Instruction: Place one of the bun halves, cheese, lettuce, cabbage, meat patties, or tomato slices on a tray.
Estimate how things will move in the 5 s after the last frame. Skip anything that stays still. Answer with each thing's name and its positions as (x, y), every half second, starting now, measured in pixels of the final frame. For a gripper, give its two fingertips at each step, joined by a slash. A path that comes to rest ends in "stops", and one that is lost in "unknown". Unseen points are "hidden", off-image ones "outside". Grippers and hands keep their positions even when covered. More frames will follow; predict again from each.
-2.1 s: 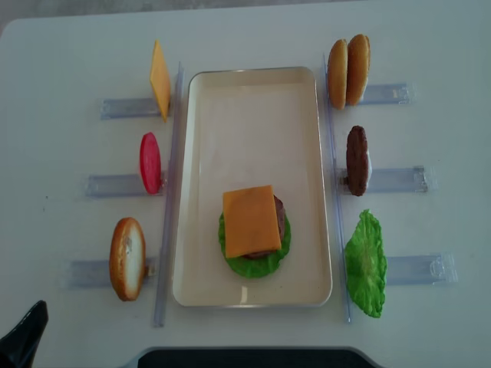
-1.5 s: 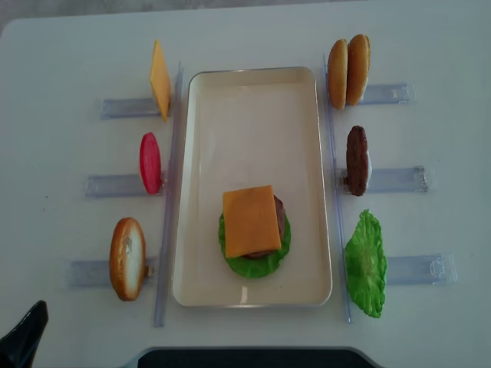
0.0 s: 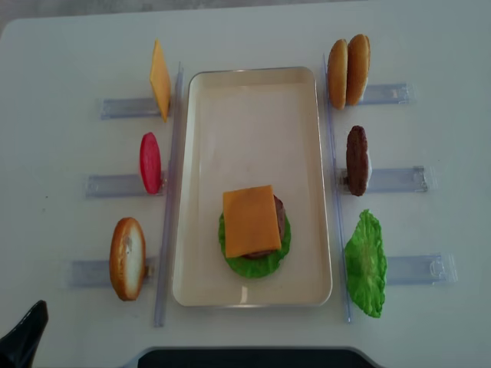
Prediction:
right gripper: outside outside outside outside (479, 25)/(489, 25) (388, 34)/(438, 33) (325, 24)/(371, 20) (322, 40)/(365, 35) (321, 54)/(363, 46) (318, 62)/(358, 54) (316, 63)/(355, 55)

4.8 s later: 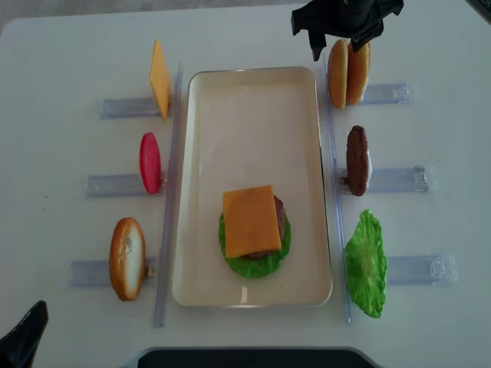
sesame top bun half: (338, 74) (338, 74) (338, 74) (336, 73) (335, 67) (331, 26) (329, 10) (338, 55) (362, 119) (385, 184) (350, 184)
right gripper: (316, 61)/(355, 52) (317, 68)/(355, 58) (320, 70)/(352, 62) (328, 69)/(344, 61) (329, 71)/(344, 62) outside outside (330, 42)/(349, 37) (355, 107)/(374, 103) (380, 173)/(399, 168) (349, 176)/(368, 171)

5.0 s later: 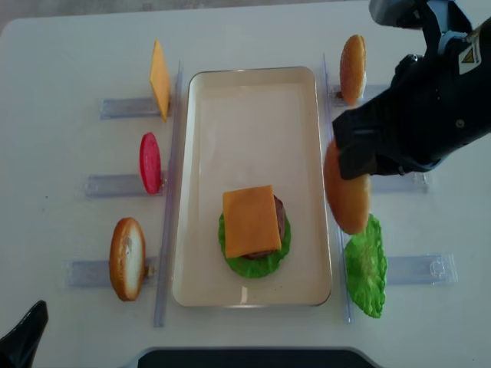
sesame top bun half: (347, 184) (279, 178) (280, 176) (267, 188) (251, 204) (241, 213) (240, 214) (241, 215) (242, 215) (244, 211) (242, 215)
right gripper: (346, 176)/(365, 171) (283, 161)/(296, 166) (291, 159)/(300, 168) (277, 170)/(287, 180) (259, 183)/(271, 194) (248, 192)/(261, 202) (247, 193)/(259, 204) (248, 194)/(260, 205) (248, 195)/(261, 205) (251, 191)/(263, 202) (249, 195)/(261, 205)

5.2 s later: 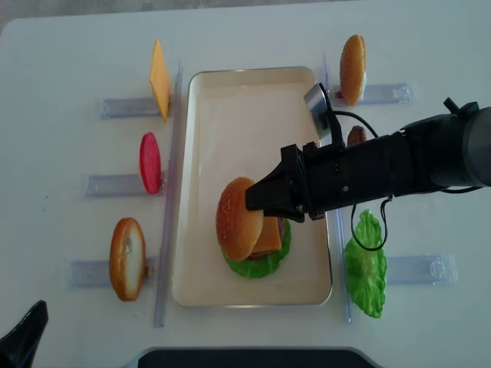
sesame top bun half: (239, 219) (244, 211) (246, 210) (246, 212) (247, 214) (252, 219) (256, 221) stops
right gripper: (246, 199)/(259, 209) (251, 191)/(263, 201) (253, 190)/(265, 200) (254, 191)/(265, 202) (253, 192)/(267, 206) (249, 194)/(273, 216) (252, 203)/(277, 223) (252, 204)/(277, 221) (257, 206)/(281, 216) (264, 193)/(290, 193) (304, 89)/(327, 83)

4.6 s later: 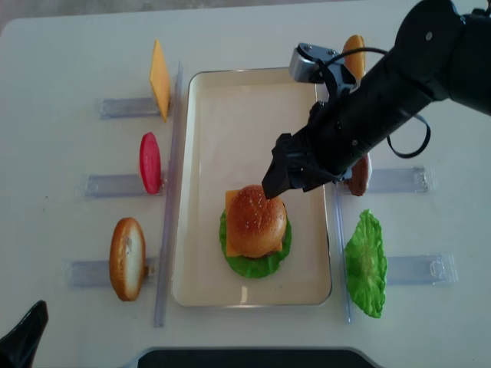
right gripper: (265, 190)/(292, 187) (314, 63)/(336, 57) (380, 5)/(418, 0) outside outside outside outside outside outside outside outside

